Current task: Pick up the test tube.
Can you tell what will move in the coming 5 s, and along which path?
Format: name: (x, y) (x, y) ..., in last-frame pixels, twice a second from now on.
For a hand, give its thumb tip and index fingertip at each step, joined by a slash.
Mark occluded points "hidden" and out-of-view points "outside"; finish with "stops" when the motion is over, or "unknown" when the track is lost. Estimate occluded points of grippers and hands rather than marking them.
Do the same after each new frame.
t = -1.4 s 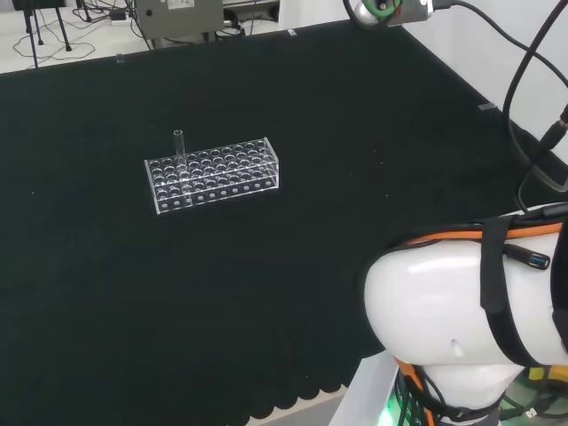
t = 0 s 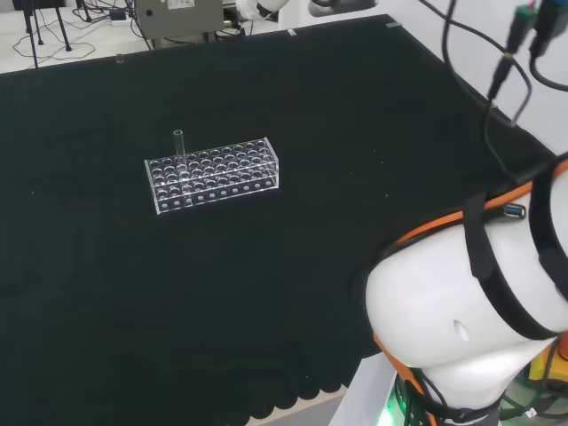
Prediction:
robot hand: outside outside outside (187, 85)/(177, 54) (182, 111)/(169, 84) (186, 129)/(173, 106) (190, 144)/(178, 122) (185, 149)/(173, 130) (182, 152)/(170, 135) stops

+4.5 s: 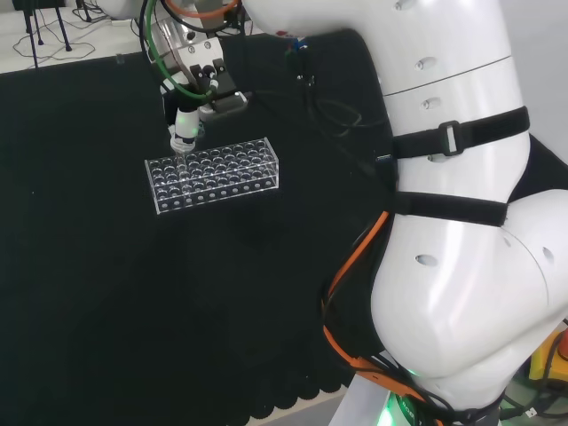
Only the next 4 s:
clear glass test tube: (184, 168) (184, 168) (183, 168) (183, 167) (183, 162) (178, 154) (178, 147) (177, 140) (176, 133)
robot hand: (181, 148)/(175, 135) (180, 148)/(174, 135) (171, 151)/(165, 138) (176, 151)/(170, 138) (177, 147)/(172, 134) (172, 143)/(166, 130) (171, 135)/(165, 122) (170, 128)/(164, 115) (169, 121)/(162, 108)

